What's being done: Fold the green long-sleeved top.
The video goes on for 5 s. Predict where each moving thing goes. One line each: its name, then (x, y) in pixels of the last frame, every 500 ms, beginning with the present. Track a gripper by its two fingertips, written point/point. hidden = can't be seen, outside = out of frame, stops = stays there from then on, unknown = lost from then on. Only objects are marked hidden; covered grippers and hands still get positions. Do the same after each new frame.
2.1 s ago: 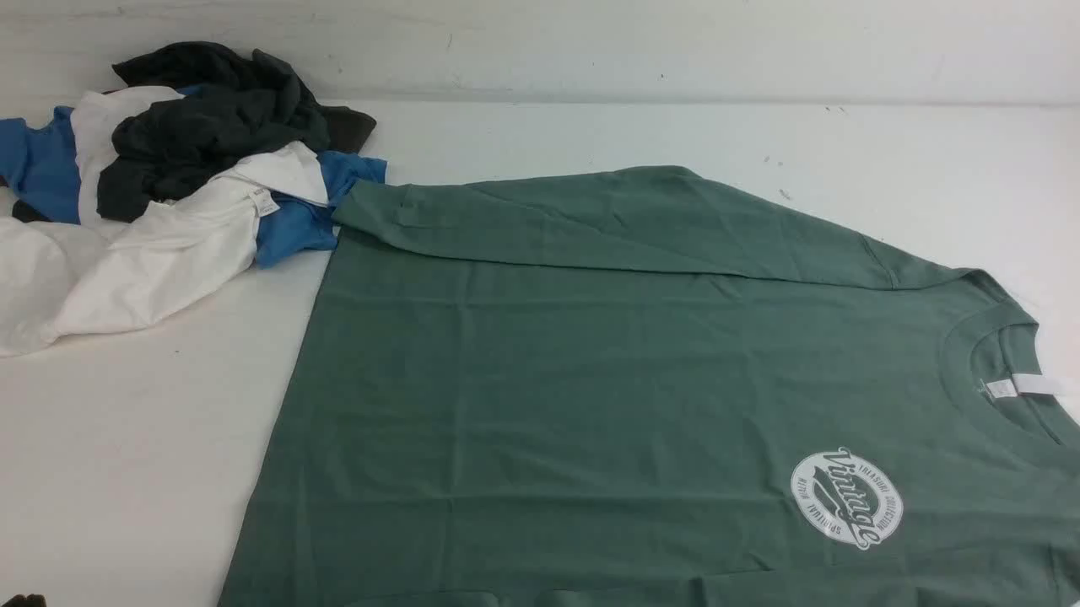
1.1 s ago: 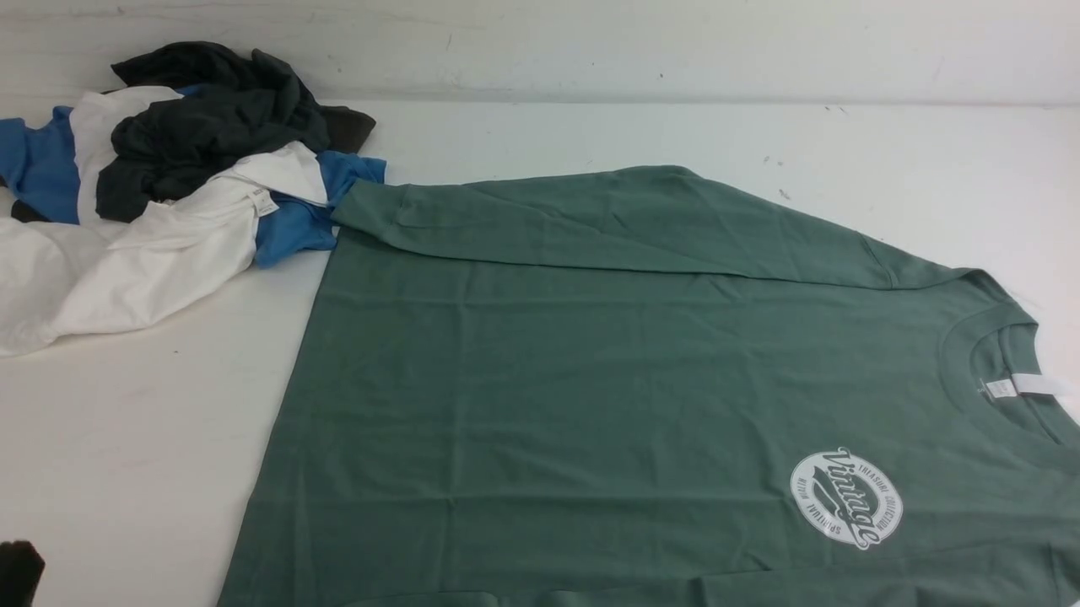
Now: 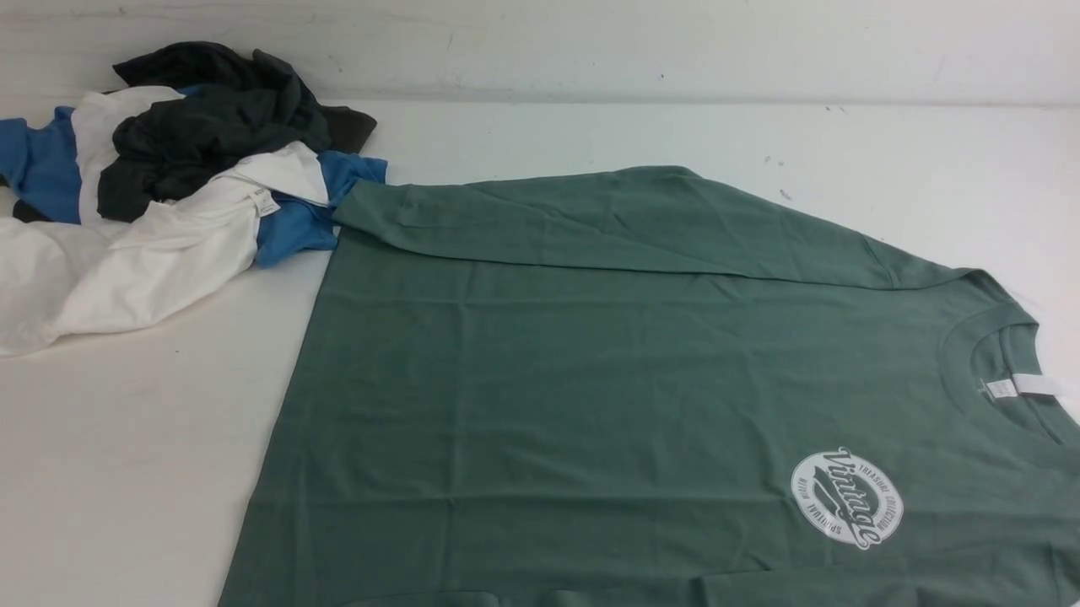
green long-sleeved top: (633, 432) (633, 432) (633, 432) (633, 432) (628, 425) (623, 417) (617, 410) (607, 410) stops
robot's left gripper: outside (137, 579)/(137, 579) (240, 604)/outside outside outside (301, 584)/(303, 585) (354, 150)/(356, 151) (354, 199)/(356, 199) (317, 224)/(348, 236) (326, 211)/(360, 206) (360, 238)/(385, 219)
robot's right gripper: outside outside (1001, 485)/(1001, 485) (960, 455)/(960, 455) (959, 453)/(959, 453) (959, 449)/(959, 449) (948, 429)/(949, 429) (947, 433)/(947, 433) stops

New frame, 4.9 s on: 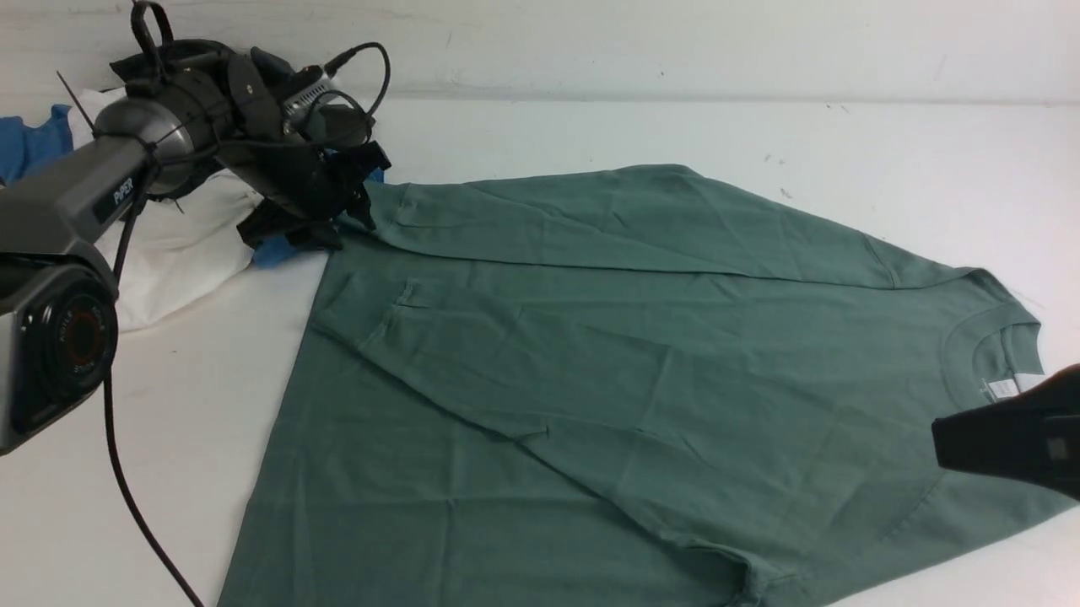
robot's left gripper: (349, 236)/(375, 220) (372, 231)/(393, 211) (382, 219)/(382, 219) (372, 157)/(373, 157) (378, 138)/(379, 138) (366, 188)/(367, 188) (341, 293)/(342, 293) (329, 312)/(366, 318) (279, 434)/(294, 437) (159, 599)/(160, 599) outside
robot's right gripper: (947, 438)/(947, 438) (947, 438)/(947, 438) (947, 438)/(947, 438) (947, 438)/(947, 438) (948, 419)/(948, 419) (947, 425)/(947, 425) (947, 425)/(947, 425) (946, 436)/(946, 436) (972, 472)/(972, 472) outside (1026, 520)/(1026, 520)

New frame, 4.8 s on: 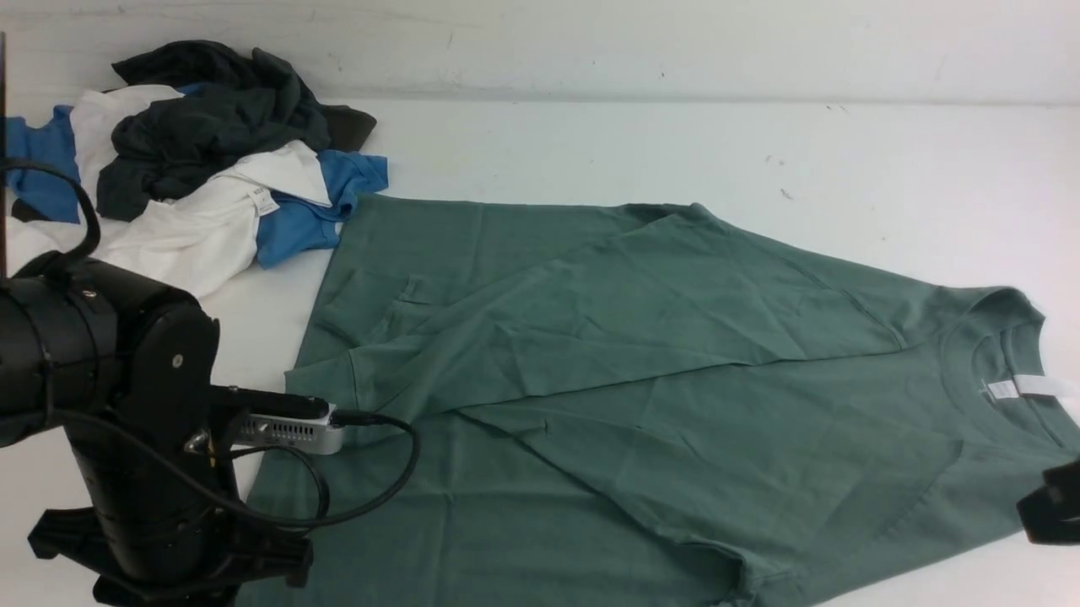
green long-sleeved top: (604, 423) (604, 423) (604, 423) (604, 423) (604, 423) (600, 430) (590, 448) (586, 455) (586, 455) (583, 501) (605, 474)
robot's left gripper: outside outside outside outside outside outside outside outside outside outside (143, 539)/(151, 539)
robot's right gripper: (1036, 520)/(1036, 520) (1017, 521)/(1017, 521) (1013, 520)/(1013, 520) (1009, 519)/(1009, 519) (1001, 517)/(1002, 517) (997, 512)/(997, 512) (946, 555)/(946, 555) (902, 575)/(944, 545) (887, 593)/(928, 572) outside outside

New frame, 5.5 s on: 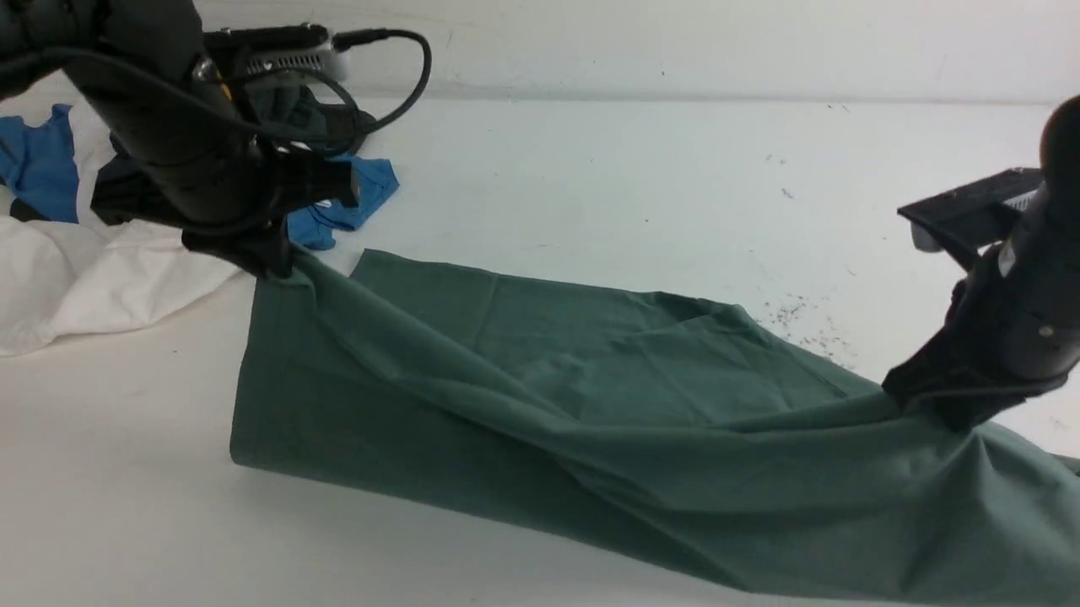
green long-sleeved top: (633, 425) (642, 404) (649, 378) (652, 368) (653, 368) (653, 368) (653, 368) (636, 372) (600, 381) (580, 411) (574, 452)
robot's left gripper: (273, 266)/(279, 266) (299, 224)/(305, 223) (312, 214)/(317, 213) (301, 234)/(323, 231) (221, 186)/(244, 189) (255, 350)/(256, 350) (247, 371)/(320, 379) (297, 416)/(300, 417) (197, 389)/(200, 389) (204, 389)/(206, 390) (144, 494)/(147, 494)
robot's right gripper: (959, 424)/(962, 422) (943, 385)/(946, 384) (911, 332)/(914, 332) (867, 315)/(898, 313) (922, 234)/(987, 227) (1035, 340)/(1035, 340) (1002, 345)/(1002, 345) (1022, 352)/(1022, 352) outside (962, 478)/(1019, 491) (1078, 498)/outside

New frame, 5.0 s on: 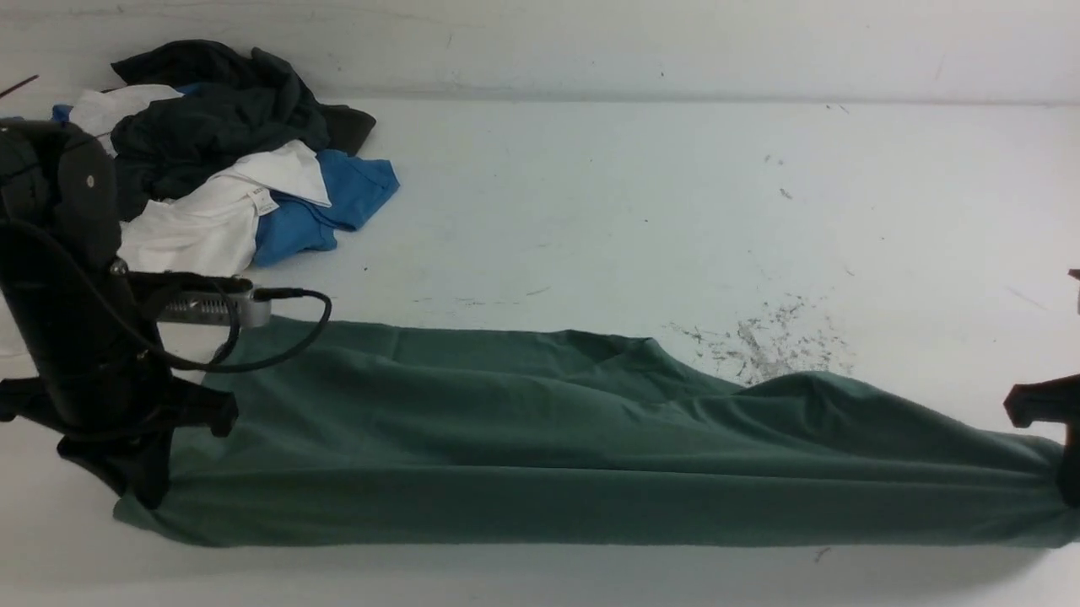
green long-sleeved top: (574, 452) (567, 476) (560, 500) (556, 509) (555, 509) (553, 509) (544, 506) (535, 503) (533, 502) (513, 493) (503, 489)
robot's left gripper: (144, 494)/(147, 494) (97, 593)/(105, 593) (15, 534)/(82, 537) (107, 389)/(167, 385) (145, 429)/(197, 430) (183, 436)/(187, 436) (151, 373)/(154, 373) (133, 360)/(136, 360) (132, 360)/(136, 360) (129, 355)/(132, 355) (109, 314)/(112, 314)
robot's right gripper: (1078, 498)/outside outside (1071, 500)/outside (840, 328)/(912, 315) (750, 355)/(816, 339) (737, 362)/(803, 346) (683, 377)/(738, 345) (639, 419)/(682, 383) (669, 469)/(704, 436) (685, 424)/(690, 418) (678, 419)/(683, 414)

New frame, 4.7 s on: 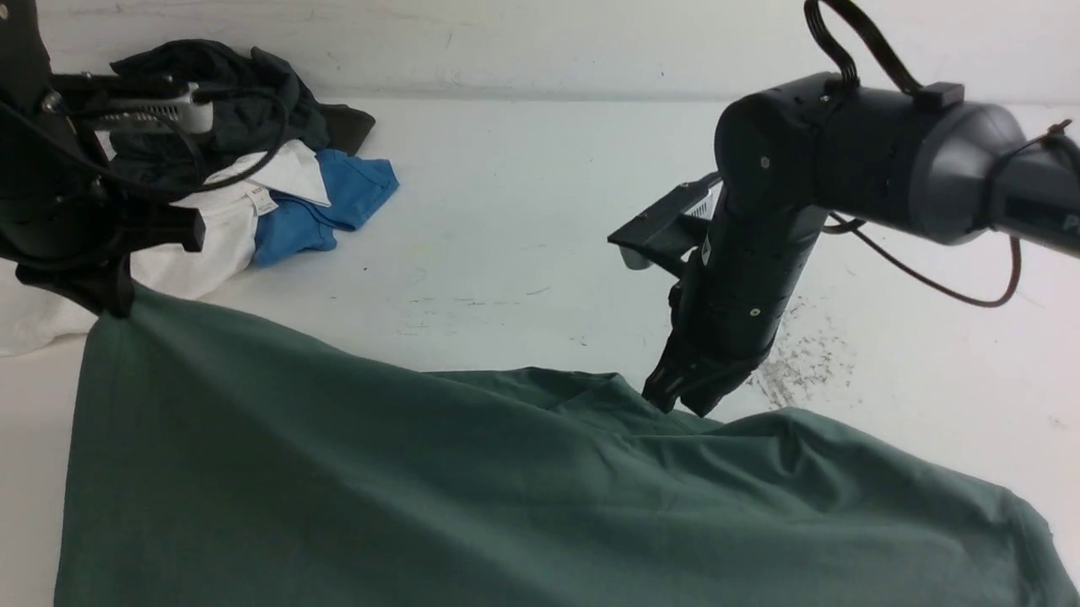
green long-sleeved top: (503, 489) (503, 489) (503, 489) (478, 412) (478, 387) (494, 396) (511, 406) stops
robot's left gripper: (114, 307)/(118, 307) (109, 315)/(112, 315) (109, 315)/(112, 315) (84, 232)/(87, 232) (86, 233)/(90, 233) (111, 279)/(114, 280) (40, 263)/(100, 270) (133, 260)/(138, 260) (241, 442)/(241, 442) (254, 458)/(254, 458) (254, 459)/(254, 459)
robot's right gripper: (696, 403)/(696, 402) (671, 445)/(689, 425) (677, 464)/(689, 450) (698, 328)/(700, 327) (679, 292)/(681, 291) (635, 317)/(665, 302) (667, 277)/(718, 255) (694, 240)/(741, 218) (868, 278)/(872, 278) (822, 367)/(872, 358) (862, 369)/(866, 368)

